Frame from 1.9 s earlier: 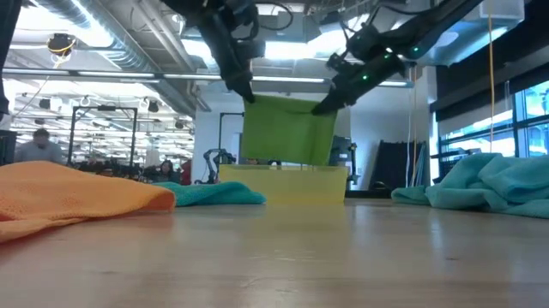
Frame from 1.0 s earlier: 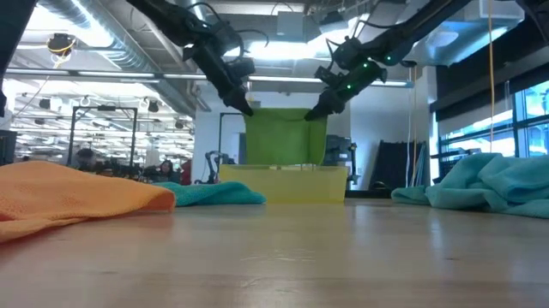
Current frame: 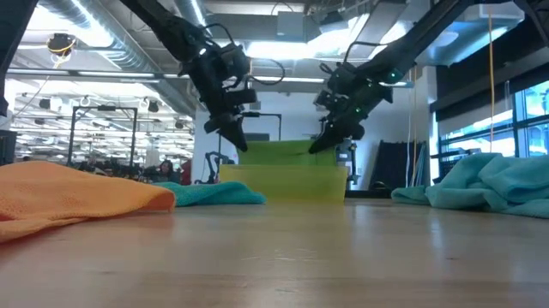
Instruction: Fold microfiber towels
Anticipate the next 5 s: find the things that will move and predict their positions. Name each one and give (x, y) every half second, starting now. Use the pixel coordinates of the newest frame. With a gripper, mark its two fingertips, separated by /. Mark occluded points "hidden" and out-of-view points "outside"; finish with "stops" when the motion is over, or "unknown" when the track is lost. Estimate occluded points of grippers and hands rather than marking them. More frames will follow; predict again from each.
green microfiber towel: (287, 167) (285, 147) (286, 145) (287, 162) (285, 166) (284, 173) (278, 179) stops
yellow plastic bin: (283, 183) (283, 183) (283, 183) (283, 183) (282, 183) (280, 183) (269, 183) stops
robot's left gripper: (243, 150)/(243, 150) (253, 126)/(253, 126) (252, 112)/(252, 112) (245, 147)/(245, 147) (242, 145)/(242, 145) (242, 156)/(242, 156) (233, 168)/(233, 168) (219, 170)/(219, 170) (216, 171)/(216, 171) (220, 165)/(217, 166) (278, 150)/(277, 151)
robot's right gripper: (311, 153)/(311, 153) (305, 136)/(305, 136) (308, 122)/(308, 122) (312, 152)/(312, 152) (307, 151)/(307, 151) (310, 161)/(310, 161) (309, 172)/(309, 172) (310, 183)/(308, 183) (318, 179)/(312, 180) (325, 171)/(319, 171) (329, 160)/(326, 160)

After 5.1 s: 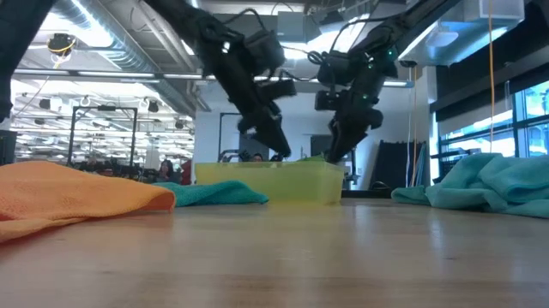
robot's left gripper: (290, 153)/(289, 156) (298, 185)/(298, 190) (312, 173)/(313, 177) (306, 173)/(307, 178) (302, 139)/(305, 140) (300, 175)/(302, 176) (298, 184)/(299, 185) (321, 155)/(324, 156) (326, 175)/(328, 176) (322, 150)/(323, 151) (323, 117)/(324, 117)
robot's right gripper: (333, 162)/(329, 161) (335, 157)/(332, 158) (345, 150)/(345, 151) (344, 160)/(344, 160) (340, 155)/(341, 155) (340, 156)/(341, 156) (344, 162)/(345, 162) (345, 164)/(346, 164) (343, 163)/(344, 163) (343, 163)/(344, 163) (330, 148)/(330, 148)

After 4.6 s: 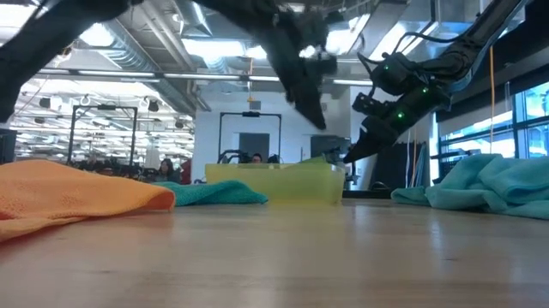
green microfiber towel: (281, 181) (281, 181) (281, 181) (281, 181) (284, 183) (284, 184) (292, 185) stops
yellow plastic bin: (275, 183) (275, 183) (275, 183) (275, 183) (280, 183) (280, 183) (290, 183) stops
robot's left gripper: (323, 128)/(324, 128) (326, 108)/(327, 107) (297, 139)/(297, 139) (289, 147)/(289, 147) (285, 158)/(285, 158) (277, 182)/(277, 182) (287, 181)/(287, 181) (286, 179)/(286, 179) (285, 174)/(285, 174) (268, 104)/(268, 104) (234, 129)/(234, 129)
robot's right gripper: (342, 161)/(343, 161) (329, 149)/(328, 149) (318, 173)/(318, 173) (320, 176)/(320, 176) (328, 203)/(328, 203) (311, 194)/(311, 194) (323, 202)/(323, 202) (324, 197)/(324, 197) (333, 181)/(329, 182) (317, 124)/(315, 127) (325, 126)/(324, 128)

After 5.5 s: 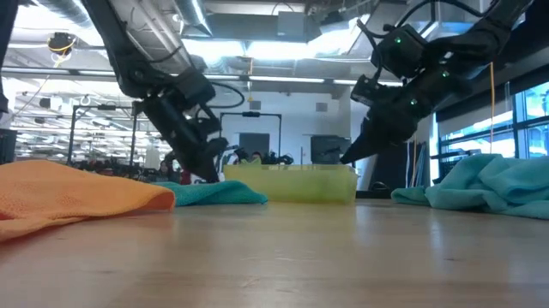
robot's left gripper: (219, 183)/(219, 183) (231, 182)/(231, 182) (229, 185)/(229, 185) (242, 139)/(241, 139) (178, 77)/(177, 75) (180, 53)/(172, 37) (162, 71)/(150, 44) (166, 41)/(157, 13) (166, 151)/(153, 156) (187, 168)/(180, 176) (162, 199)/(155, 212)
robot's right gripper: (340, 161)/(340, 162) (349, 179)/(351, 178) (356, 181)/(357, 182) (338, 129)/(335, 133) (345, 99)/(339, 105) (349, 25)/(340, 38) (352, 10)/(341, 23) (348, 13)/(338, 24) (361, 11)/(350, 25) (368, 3)/(355, 18) (367, 1)/(355, 17)

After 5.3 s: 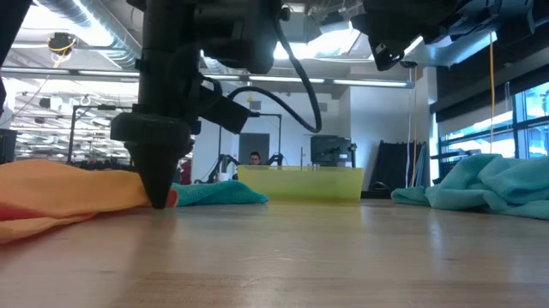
orange microfiber towel: (65, 196) (157, 163) (232, 134) (202, 136) (217, 134) (232, 131) (241, 127) (240, 121) (239, 115) (299, 92) (336, 83)
teal microfiber towel: (199, 193) (191, 195) (182, 197) hidden hidden hidden (178, 199) stops
robot's left gripper: (162, 201)/(159, 208) (262, 31)/(262, 31) outside outside outside outside outside outside outside outside outside
robot's right gripper: (366, 3)/(354, 19) outside outside outside/(339, 11) outside/(321, 34) outside/(325, 23) outside/(388, 12) (416, 1)/(399, 15) (366, 29)/(365, 29) outside outside

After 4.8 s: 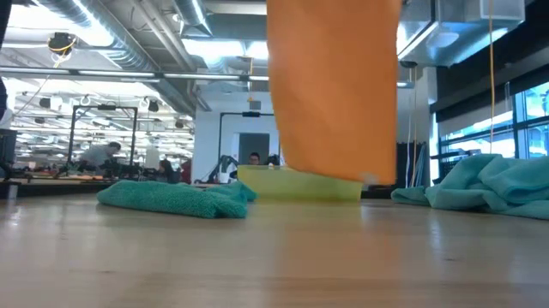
orange microfiber towel: (335, 79) (338, 90) (342, 101) (368, 122) (394, 148) (389, 178) (381, 194) (381, 198) (385, 204) stops
robot's left gripper: outside outside (243, 3)/(243, 3) outside (265, 70)/(265, 70) (278, 130)/(278, 130) (264, 153)/(264, 153) (250, 163)/(252, 164) (245, 155)/(252, 158) (268, 123)/(273, 125) (242, 146)/(247, 149)
robot's right gripper: outside (402, 24)/(402, 24) (439, 32)/(439, 32) outside outside (485, 152)/(485, 152) (451, 194)/(451, 194) (458, 204)/(458, 204) (452, 201)/(450, 200) (438, 158)/(434, 163) (429, 111)/(424, 123)

